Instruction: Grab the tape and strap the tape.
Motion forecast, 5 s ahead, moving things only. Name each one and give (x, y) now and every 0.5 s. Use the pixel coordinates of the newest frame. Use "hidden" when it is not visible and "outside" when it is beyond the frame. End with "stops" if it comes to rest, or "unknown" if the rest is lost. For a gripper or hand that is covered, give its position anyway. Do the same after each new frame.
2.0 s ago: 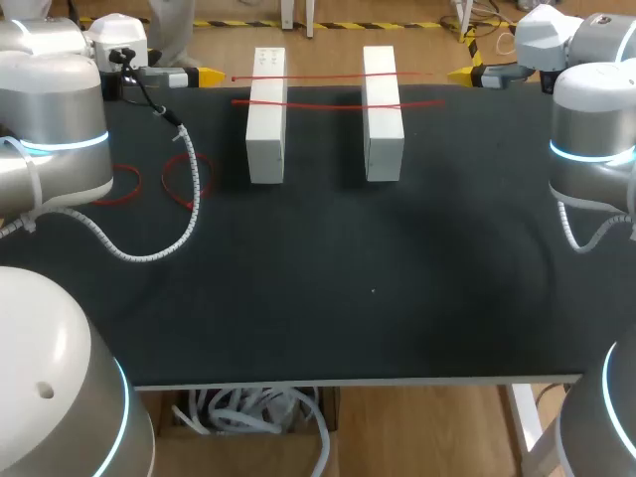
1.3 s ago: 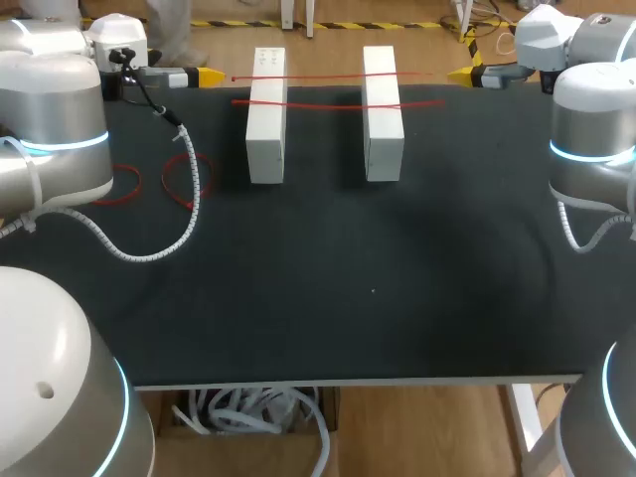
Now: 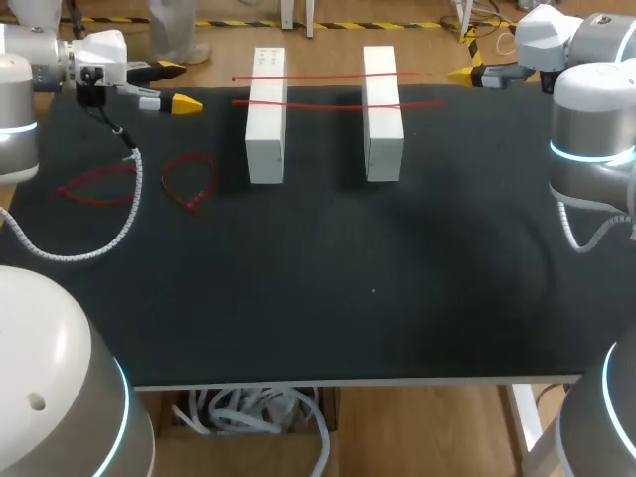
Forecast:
robot's left gripper: (189, 86) (201, 86) (208, 89) (218, 95) (228, 98) (229, 103) (229, 103) (229, 104) (229, 104) (229, 104) (229, 93)

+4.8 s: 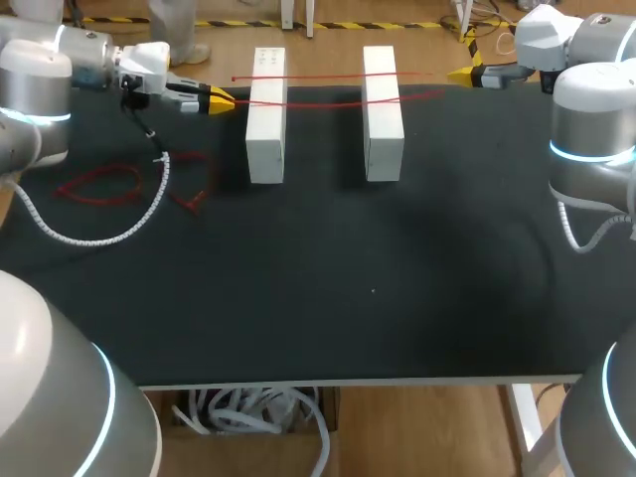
red zip tie: (337, 103) (342, 92) (348, 81) (355, 81) (355, 63) (356, 63) (370, 43) (388, 30) (404, 25) (417, 27) (416, 25)
robot's left gripper: (227, 101) (233, 74) (247, 51) (257, 44) (257, 36) (258, 36) (271, 21) (288, 13) (307, 10) (318, 12) (315, 10)

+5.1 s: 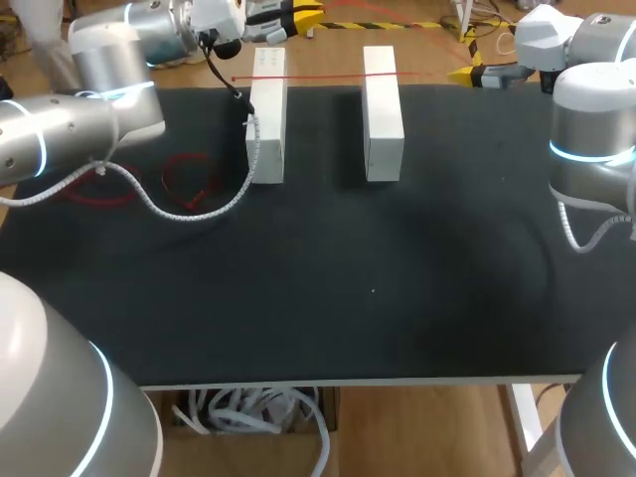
robot's right gripper: (481, 53) (470, 64) (481, 77) (471, 80) (470, 75) (469, 69) (469, 58) (481, 66) (476, 53) (477, 56) (478, 65)

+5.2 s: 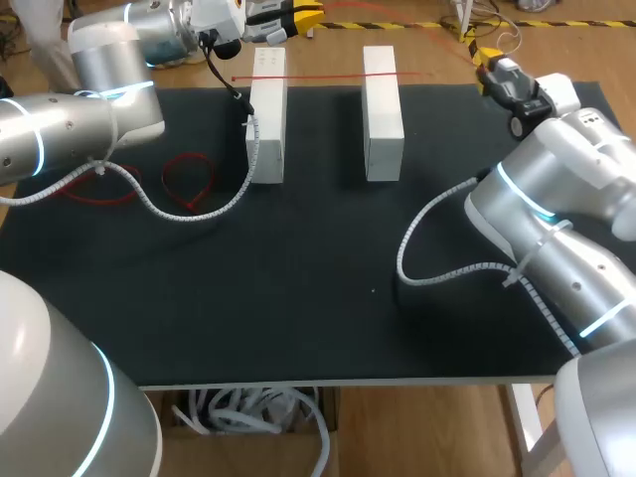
red zip tie: (415, 26) (416, 26) (417, 28) (419, 39) (416, 54) (419, 62) (422, 67) (425, 70) (427, 72) stops
robot's left gripper: (315, 10) (315, 10) (315, 10) (315, 10) (318, 17) (326, 10) (331, 23) (345, 18) (346, 20) (354, 16) (359, 15)

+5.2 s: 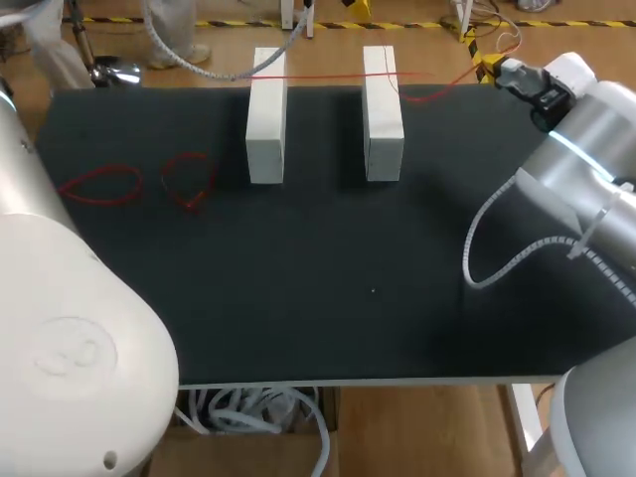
red zip tie: (433, 73) (433, 73) (436, 73) (438, 73) (439, 68) (440, 62) (440, 61) (437, 60) (432, 60) (428, 60) (426, 59)
robot's left gripper: (366, 11) (368, 8) (385, 6) (381, 10) stops
robot's right gripper: (488, 65) (487, 65) (488, 64) (489, 64) (493, 48) (487, 38) (489, 38) (478, 35) (467, 27) (457, 21) (445, 16)

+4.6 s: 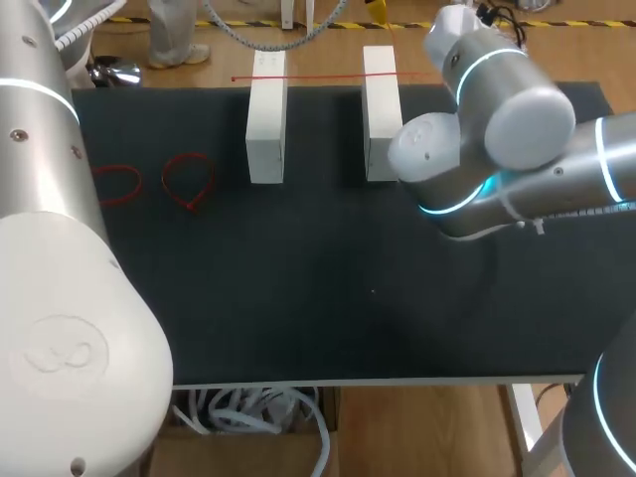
robot's right gripper: (456, 19) (441, 14) (431, 18) (428, 18) (428, 19) (428, 17) (424, 18) stops

